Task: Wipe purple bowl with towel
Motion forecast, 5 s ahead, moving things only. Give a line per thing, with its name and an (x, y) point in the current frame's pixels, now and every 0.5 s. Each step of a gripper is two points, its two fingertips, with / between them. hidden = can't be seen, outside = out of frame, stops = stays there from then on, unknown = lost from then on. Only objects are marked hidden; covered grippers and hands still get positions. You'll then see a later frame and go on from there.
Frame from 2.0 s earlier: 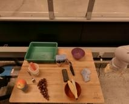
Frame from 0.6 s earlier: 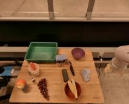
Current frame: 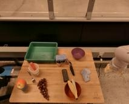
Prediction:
light blue towel: (86, 75) (86, 75) (86, 75) (86, 75) (86, 75) (86, 75) (86, 75) (86, 75) (86, 75) (87, 75) (88, 71)
robot's right gripper: (106, 71)/(120, 74) (106, 69)/(120, 72) (96, 63)/(108, 64) (88, 60)/(99, 60) (87, 60)/(98, 60) (82, 67)/(93, 67) (80, 73)/(91, 73) (81, 75)/(91, 75) (83, 74)/(91, 75) (86, 74)/(87, 74) (88, 69)/(89, 70)

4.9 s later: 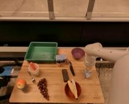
light blue towel: (88, 73) (88, 61) (87, 51) (86, 50) (86, 51) (81, 52) (78, 53) (77, 55) (79, 53) (78, 53) (77, 53)
robot's right gripper: (88, 71)/(88, 71) (89, 59)/(90, 60) (87, 48)/(88, 49) (87, 48)/(88, 48) (87, 49)/(88, 50) (82, 49)/(83, 49) (78, 51)/(79, 51) (79, 54)/(80, 54) (82, 50)/(82, 50) (80, 50)/(80, 50) (76, 51)/(77, 51)

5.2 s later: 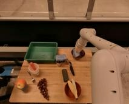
light blue towel: (76, 53) (78, 52) (80, 50) (81, 52) (81, 53) (80, 53) (78, 52) (76, 53) (77, 53) (78, 52) (78, 52)
robot's right gripper: (77, 51)/(78, 51) (85, 50)/(85, 50) (83, 48)/(84, 48) (78, 49)/(79, 49) (79, 52)/(80, 52) (83, 50)/(84, 50) (80, 50)/(80, 50) (77, 52)/(77, 52) (81, 53)/(81, 53) (83, 49)/(84, 50) (77, 49)/(78, 49)

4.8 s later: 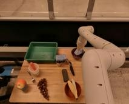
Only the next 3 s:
light blue towel: (79, 52) (78, 53) (77, 54) (79, 51) (78, 51) (77, 52) (77, 53)
robot's right gripper: (80, 49)/(80, 49) (76, 51)/(76, 51) (77, 53)/(78, 53) (81, 48)/(81, 48) (78, 47)/(78, 47) (77, 51)/(77, 51) (80, 48)/(81, 48)

